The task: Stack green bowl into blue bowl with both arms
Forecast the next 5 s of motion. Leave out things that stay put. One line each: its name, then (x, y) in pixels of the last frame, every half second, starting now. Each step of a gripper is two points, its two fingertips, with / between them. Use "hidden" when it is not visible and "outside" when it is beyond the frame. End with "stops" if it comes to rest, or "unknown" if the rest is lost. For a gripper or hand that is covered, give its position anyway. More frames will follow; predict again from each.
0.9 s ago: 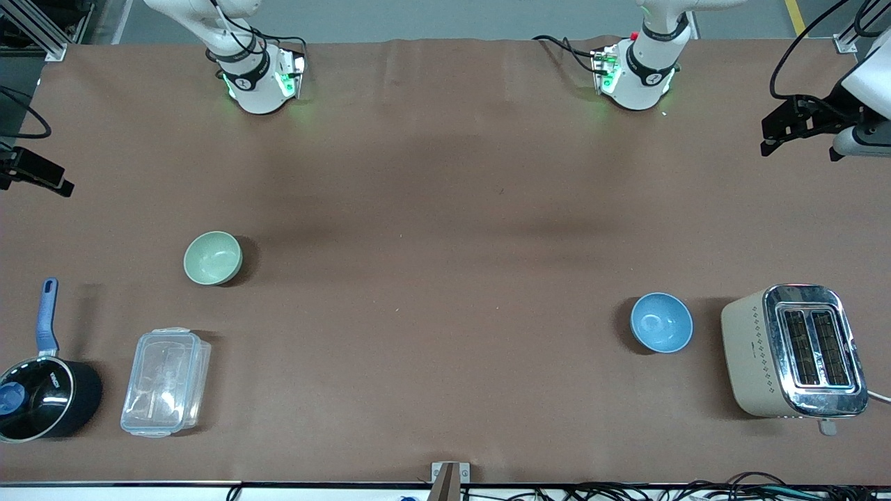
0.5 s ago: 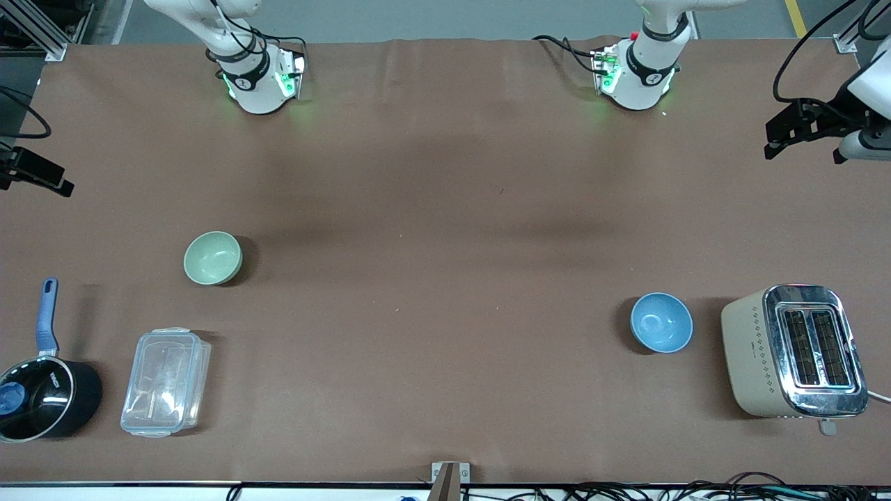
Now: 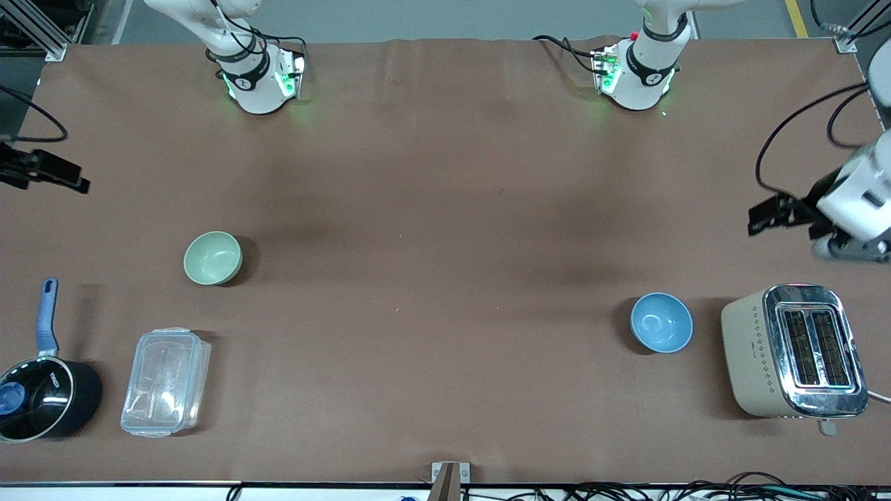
green bowl: (213, 257) (213, 257) (213, 257) (213, 257) (217, 257) (209, 243) (258, 231) (311, 228) (364, 228) (420, 235) (441, 242)
blue bowl: (661, 323) (661, 323) (661, 323) (661, 323) (650, 323) (612, 310) (493, 281) (447, 269) (436, 266) stops
robot's left gripper: (753, 229)/(809, 232) (703, 287)/(748, 289) (678, 304)/(719, 308) (668, 318)/(698, 320) (672, 328)/(676, 328) (637, 312)/(640, 311) (518, 280)/(521, 279) (458, 264)/(460, 263) (453, 280)/(468, 276) (518, 312)/(558, 299) (648, 306)/(695, 293)
robot's right gripper: (30, 184)/(85, 188) (117, 231)/(160, 233) (138, 254)/(178, 254) (169, 265)/(204, 265) (190, 262)/(203, 262) (183, 246)/(185, 245) (230, 232)/(232, 232) (283, 227)/(286, 227) (338, 225)/(340, 225) (400, 232)/(403, 232) (416, 243)/(418, 244)

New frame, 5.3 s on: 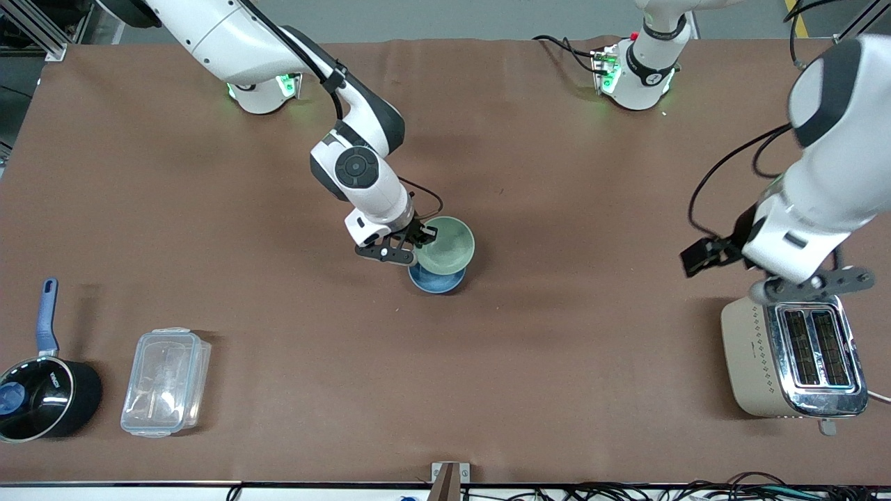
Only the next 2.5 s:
green bowl: (444, 245) (440, 259) stops
robot's left gripper: (688, 274)/(742, 266) (761, 210)/(825, 208) (782, 160)/(846, 160) (784, 152)/(846, 151) (761, 154)/(823, 154) (757, 154)/(819, 154)
robot's right gripper: (417, 244)/(419, 244) (413, 256)/(415, 257) (410, 259)/(412, 259) (398, 256)/(419, 260) (305, 231)/(347, 246) (143, 219)/(196, 230)

